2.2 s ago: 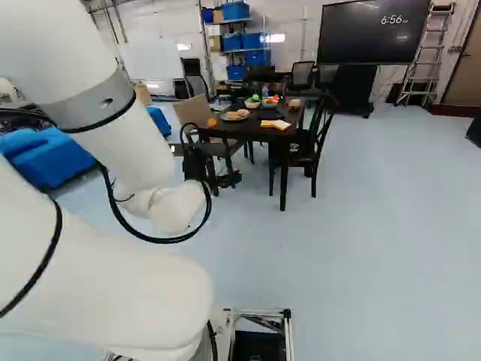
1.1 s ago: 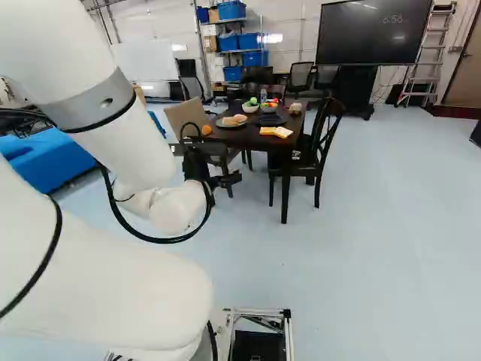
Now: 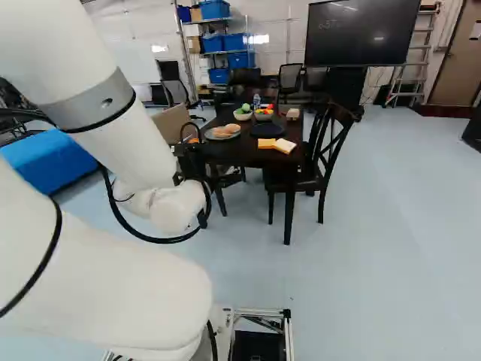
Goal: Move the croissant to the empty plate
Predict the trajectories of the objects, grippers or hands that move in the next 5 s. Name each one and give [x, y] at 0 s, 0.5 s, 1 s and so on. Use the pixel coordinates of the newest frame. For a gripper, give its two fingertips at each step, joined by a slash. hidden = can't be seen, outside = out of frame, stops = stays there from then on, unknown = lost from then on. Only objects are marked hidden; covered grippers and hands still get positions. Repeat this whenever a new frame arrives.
golden croissant: [193, 144] hidden [177, 161] hidden [165, 183] [164, 187] [162, 191] [161, 193] hidden hidden hidden

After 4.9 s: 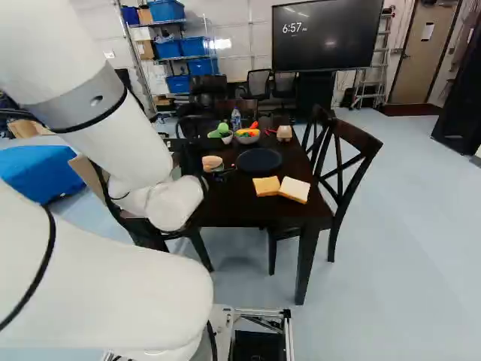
black robot gripper: [193, 172]/[234, 166] [188, 169]/[229, 164] [181, 167]/[222, 161] [173, 166]/[214, 160] [166, 167]/[208, 161] [159, 170]/[201, 164] [152, 175]/[194, 168] [147, 182]/[188, 174] [141, 190]/[183, 179] [135, 196]/[176, 185] [132, 198]/[173, 186]

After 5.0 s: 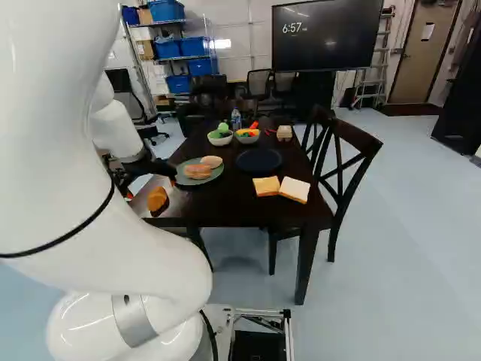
golden croissant: [157, 199] [157, 199] [157, 199] [157, 198] [156, 198] [156, 198] [156, 198] [158, 191] [161, 180] [164, 169] [171, 159]
black robot gripper: [132, 199]/[173, 186] [135, 202]/[175, 190] [138, 204]/[174, 193] [141, 203]/[171, 193] [144, 201]/[167, 193] [147, 198]/[164, 193] [147, 198]/[163, 193] [150, 191]/[165, 186] [153, 181]/[168, 175] [157, 171]/[172, 165] [163, 159]/[178, 153]

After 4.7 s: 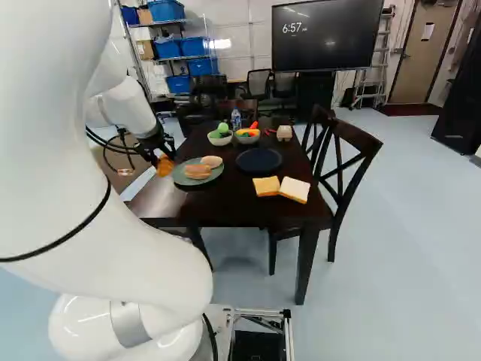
golden croissant: [165, 165] [174, 155] [184, 145] [196, 141] [207, 139] [219, 138] [231, 139] [243, 140] [254, 145] [261, 153] [263, 157]
black robot gripper: [158, 167]/[173, 161] [167, 154]/[181, 149] [176, 143]/[191, 138] [189, 139]/[203, 135] [201, 136]/[215, 133] [213, 136]/[227, 132] [224, 136]/[239, 133] [236, 137]/[250, 134] [247, 143]/[261, 140] [255, 151]/[268, 148] [253, 152]/[272, 149]

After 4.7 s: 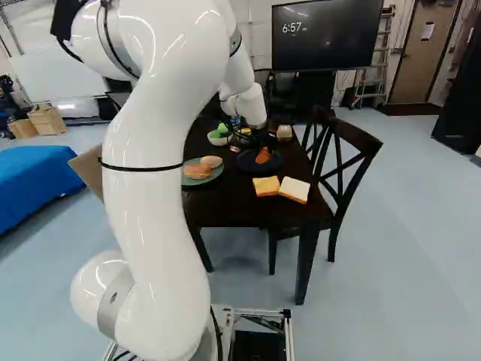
black robot gripper: [257, 154]/[271, 151] [251, 151]/[272, 148] [245, 148]/[274, 146] [239, 144]/[272, 142] [234, 139]/[268, 137] [230, 135]/[264, 133] [226, 133]/[260, 131] [222, 137]/[258, 134] [217, 145]/[254, 141] [211, 154]/[249, 149] [205, 163]/[245, 158]

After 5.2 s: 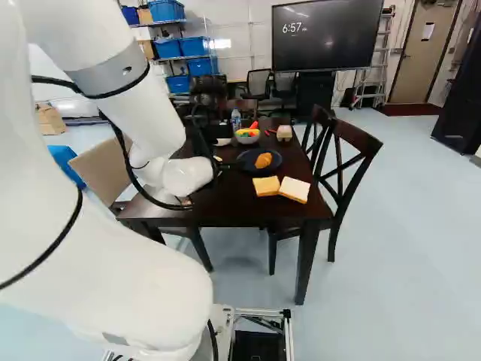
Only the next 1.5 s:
black robot gripper: [202, 166]/[243, 161] [200, 170]/[241, 164] [198, 174]/[240, 168] [197, 177]/[238, 171]

